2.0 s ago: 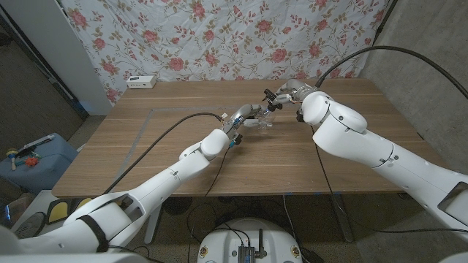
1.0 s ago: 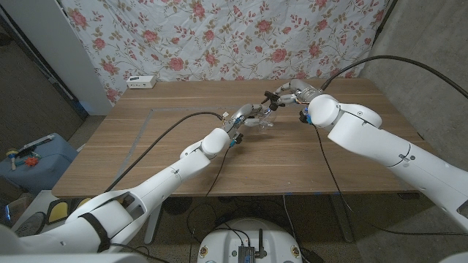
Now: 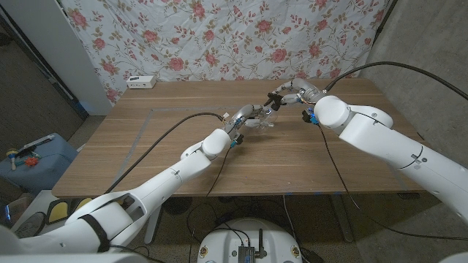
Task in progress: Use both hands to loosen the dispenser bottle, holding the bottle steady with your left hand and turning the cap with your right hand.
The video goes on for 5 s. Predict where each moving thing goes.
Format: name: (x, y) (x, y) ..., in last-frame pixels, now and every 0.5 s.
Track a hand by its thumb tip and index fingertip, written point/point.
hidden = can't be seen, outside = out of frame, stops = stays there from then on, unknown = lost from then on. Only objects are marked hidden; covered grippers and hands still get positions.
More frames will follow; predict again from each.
right robot hand: (281, 101)/(271, 94) (281, 101)/(270, 93) (280, 101)/(270, 90) (280, 101)/(271, 89) (280, 101)/(272, 89) (278, 102)/(274, 89) (276, 104)/(274, 89) stops

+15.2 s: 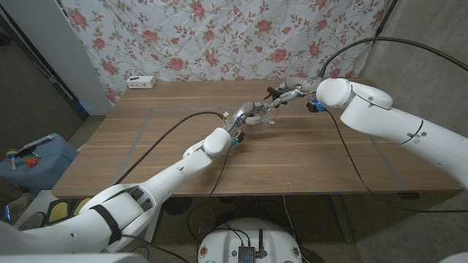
right robot hand: (272, 106)/(276, 91) (271, 104)/(276, 90) (274, 102)/(276, 90) (278, 101)/(277, 91) (280, 100)/(277, 92) (279, 101)/(276, 92) (278, 101)/(275, 93) (278, 100)/(275, 92) (278, 99)/(274, 92) (279, 98)/(275, 90) (280, 95)/(276, 88)

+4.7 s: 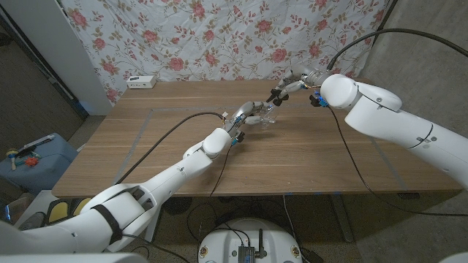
right robot hand: (279, 97)/(276, 89) (280, 94)/(277, 88) (281, 91)/(278, 86) (282, 88)/(279, 85) (282, 88)/(279, 85) (282, 88)/(282, 82) (281, 88)/(284, 78) (288, 81)/(288, 75) (289, 77)/(282, 74) (287, 77)/(291, 91) (279, 80)/(291, 93)

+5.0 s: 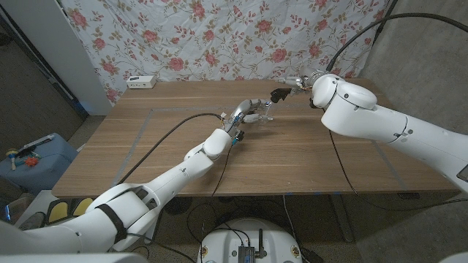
right robot hand: (279, 80)/(291, 93) (276, 82)/(290, 93) (274, 85)/(289, 94) (274, 90)/(285, 94) (276, 92)/(284, 92) (278, 94)/(283, 88) (279, 94)/(282, 87) (280, 94)/(282, 86) (280, 94)/(280, 86) (281, 94)/(277, 89) (282, 94)/(275, 91)

